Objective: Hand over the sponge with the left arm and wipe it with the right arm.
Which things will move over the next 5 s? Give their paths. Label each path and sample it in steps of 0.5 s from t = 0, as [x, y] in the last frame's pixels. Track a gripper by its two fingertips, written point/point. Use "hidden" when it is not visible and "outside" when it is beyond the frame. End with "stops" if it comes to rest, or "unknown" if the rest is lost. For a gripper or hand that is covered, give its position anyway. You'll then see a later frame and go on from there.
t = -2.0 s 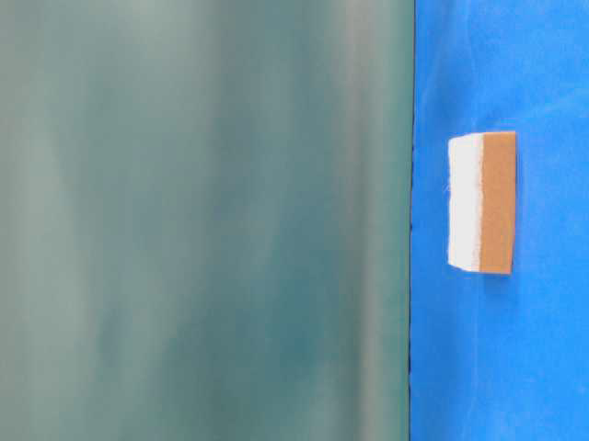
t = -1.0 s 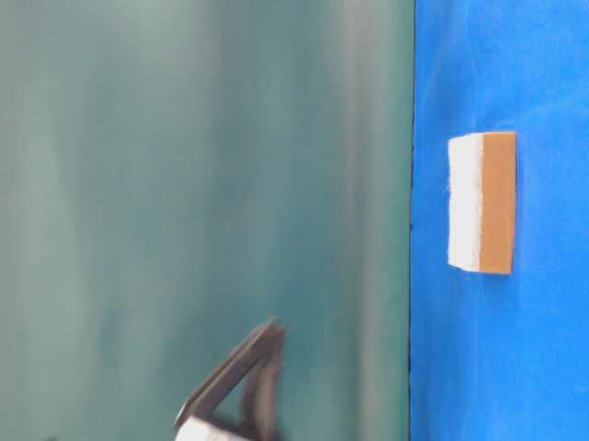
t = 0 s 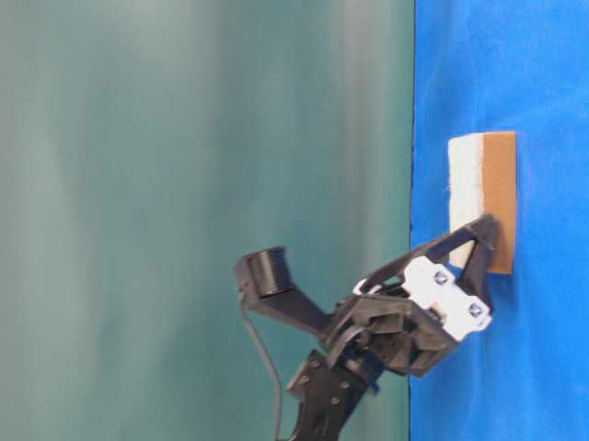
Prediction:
orange and white sponge: [482, 202] [481, 204] [418, 220] [311, 245] [272, 257] [272, 257] [273, 257] [278, 258] [288, 263] [298, 268] [316, 239]
left gripper: [494, 220]/[475, 220] [503, 216]/[487, 217] [444, 231]/[432, 232] [335, 260]/[330, 258] [297, 274]/[294, 271] [298, 274]/[294, 271] [299, 273]/[295, 271] [301, 274]/[297, 271] [304, 275]/[300, 272] [308, 277]/[303, 274] [287, 305]/[288, 306]
right gripper: outside outside outside outside outside [184, 109]/[193, 125] [198, 162]/[211, 168] [226, 221]/[239, 218] [260, 231]/[266, 229] [294, 240]/[292, 241] [322, 214]/[317, 214]

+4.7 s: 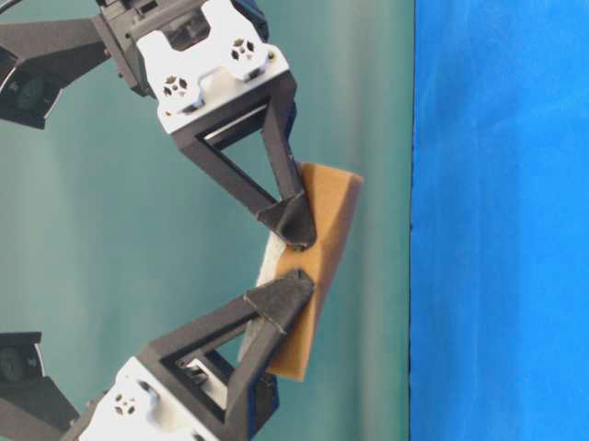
orange and white sponge: [302, 270] [326, 219] [385, 182] [545, 199] [557, 207] [527, 208] [567, 219] [573, 215] [578, 223] [582, 231] [572, 222]
left gripper: [309, 277]/[305, 275] [272, 323]/[277, 327] [243, 359]/[256, 369] [244, 360]/[259, 369] [242, 357]/[257, 367] [241, 356]/[256, 367] [238, 356]/[253, 366] [240, 355]/[255, 365] [247, 355]/[261, 365] [253, 354]/[268, 364] [253, 354]/[268, 364]
right gripper: [307, 244]/[303, 245] [332, 194]/[327, 193] [394, 159]/[387, 157] [558, 179]/[545, 177] [575, 189]/[563, 187] [537, 191]/[528, 189] [587, 198]/[582, 196] [587, 195]/[584, 193] [587, 194]/[587, 192] [587, 193]/[587, 191] [584, 192]/[578, 190]

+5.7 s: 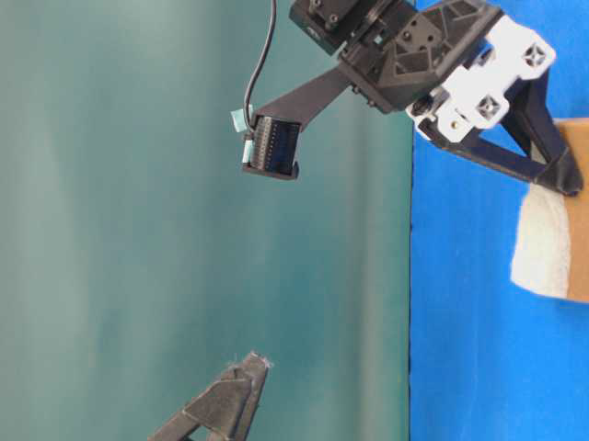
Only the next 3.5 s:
right gripper: [577, 191]/[563, 189] [587, 202]/[541, 188] [551, 195]/[515, 183] outside outside outside outside outside

